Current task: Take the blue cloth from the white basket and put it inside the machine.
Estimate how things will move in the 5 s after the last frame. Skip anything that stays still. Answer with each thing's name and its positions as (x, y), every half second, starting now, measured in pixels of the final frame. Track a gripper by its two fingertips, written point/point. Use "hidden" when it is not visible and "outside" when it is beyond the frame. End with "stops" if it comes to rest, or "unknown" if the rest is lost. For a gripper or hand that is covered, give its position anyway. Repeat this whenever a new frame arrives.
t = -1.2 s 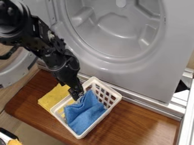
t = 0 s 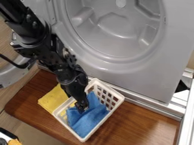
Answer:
blue cloth: (87, 115) (87, 116) (88, 117) (87, 116) (86, 115) (84, 110) (85, 95) (92, 70) (107, 47) (114, 46) (115, 48)
white plastic basket: (89, 110) (89, 111) (90, 111) (89, 110) (87, 109) (87, 111) (91, 116) (99, 120) stops
black robot gripper: (81, 113)/(86, 108) (82, 112)/(88, 108) (84, 112)/(89, 107) (90, 118)/(94, 113) (93, 119)/(96, 115) (93, 112)/(95, 109) (92, 95)/(94, 93) (97, 69)/(99, 66) (107, 46)/(110, 43) (112, 46)/(116, 43) (113, 49)/(118, 44)

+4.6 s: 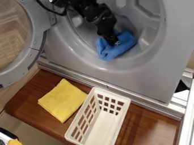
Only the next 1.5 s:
blue cloth: (116, 45) (115, 48) (113, 50) (113, 50)
black robot gripper: (113, 46)/(117, 43) (113, 48)/(118, 43) (111, 45)/(117, 39) (103, 49)/(109, 43)

